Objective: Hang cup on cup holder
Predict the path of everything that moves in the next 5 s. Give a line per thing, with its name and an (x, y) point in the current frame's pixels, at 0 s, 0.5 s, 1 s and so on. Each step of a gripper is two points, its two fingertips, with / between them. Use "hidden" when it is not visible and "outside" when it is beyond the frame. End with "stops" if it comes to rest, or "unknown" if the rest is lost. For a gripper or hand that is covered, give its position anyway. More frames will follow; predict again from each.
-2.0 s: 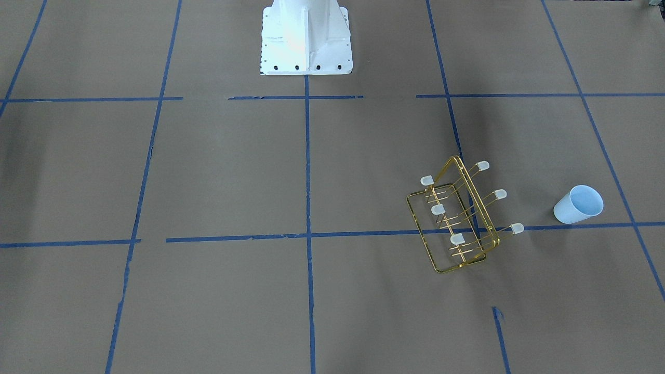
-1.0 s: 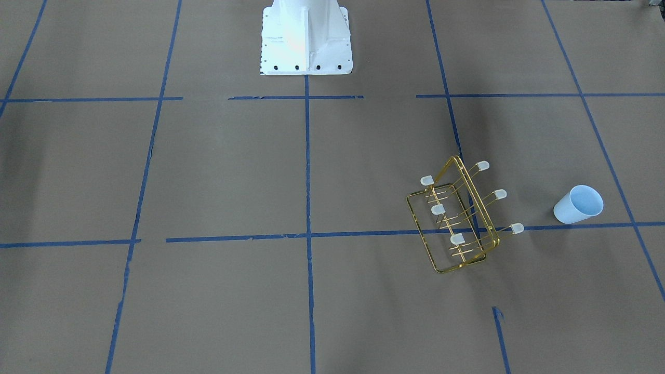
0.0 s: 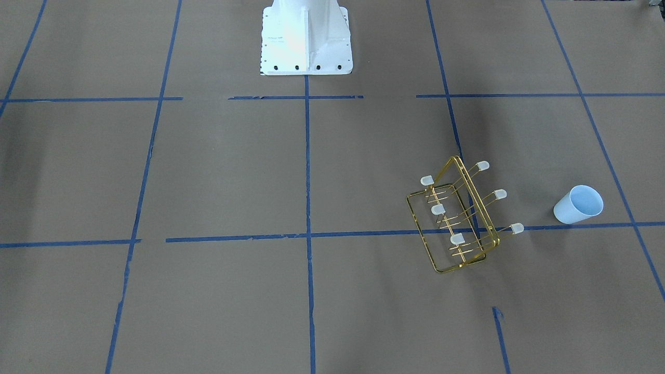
robot's left gripper: outside outside outside outside outside (664, 172)/(617, 172) (636, 165)/(595, 165) (627, 168)/(590, 170) (615, 177)/(580, 179) (606, 183)/(571, 184) (601, 189)/(566, 191)

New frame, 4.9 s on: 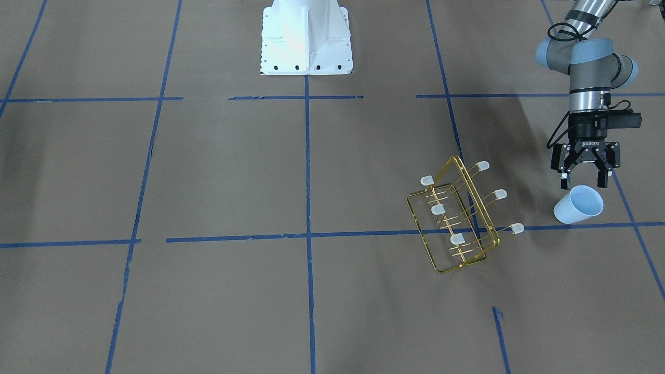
light blue cup: (578, 205) (578, 205) (578, 205) (578, 205) (578, 205) (582, 208) (584, 209) (584, 207) (583, 204) (583, 201) (591, 185)
robot's left gripper: (602, 188)/(567, 189) (592, 193)/(558, 194) (581, 195)/(547, 196) (587, 200)/(554, 201) (593, 209)/(560, 211) (592, 216)/(559, 218) (589, 220)/(559, 222) (586, 220)/(558, 222) (583, 221)/(559, 223) (584, 217)/(556, 215) (589, 200)/(555, 196)

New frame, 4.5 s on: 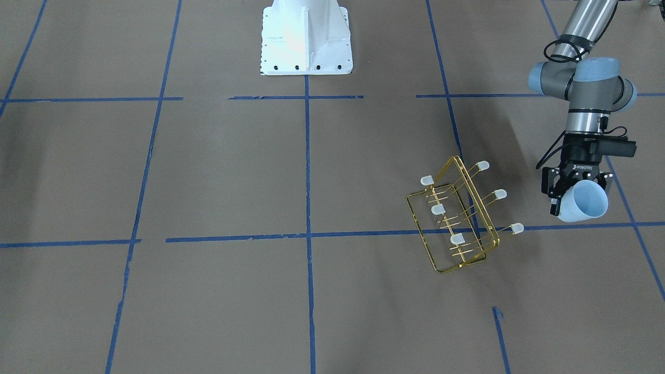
light blue cup: (583, 202) (591, 186) (599, 170) (603, 154) (594, 138) (585, 121) (575, 116) (565, 116) (554, 118) (544, 124) (527, 136)
robot's left gripper: (584, 218)/(556, 216) (589, 201)/(555, 197) (611, 185)/(571, 183) (642, 173)/(603, 179) (641, 148)/(615, 162) (618, 119)/(611, 136) (590, 108)/(596, 123) (578, 108)/(580, 127) (584, 110)/(584, 130) (563, 119)/(570, 133) (538, 135)/(550, 146)

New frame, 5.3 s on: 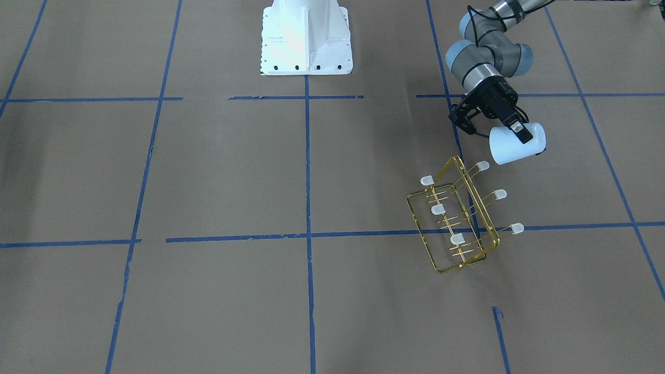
light blue cup: (516, 143) (507, 150) (497, 157) (491, 162) (488, 165) (484, 169) (480, 174) stops
robot's left gripper: (531, 141)/(542, 151) (521, 152)/(532, 161) (513, 157)/(525, 165) (502, 164)/(515, 172) (499, 161)/(514, 171) (504, 157)/(519, 170) (555, 129)/(555, 151) (589, 118)/(560, 145) (582, 126)/(534, 141) (560, 137)/(516, 136) (550, 141)/(520, 131)

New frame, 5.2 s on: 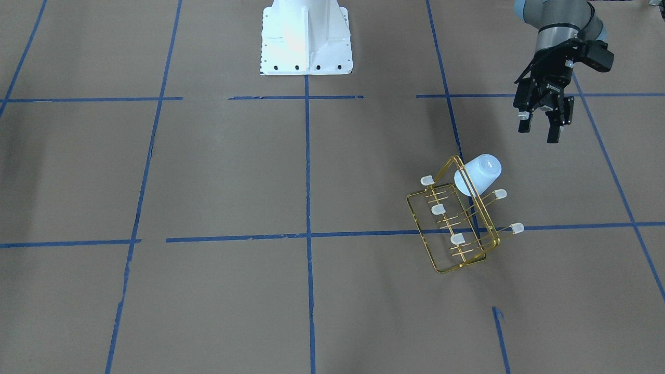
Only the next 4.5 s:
robot's left gripper: (552, 143)/(525, 133) (559, 138)/(536, 132) (572, 136)/(544, 130) (598, 137)/(565, 131) outside/(643, 153) outside outside outside stops

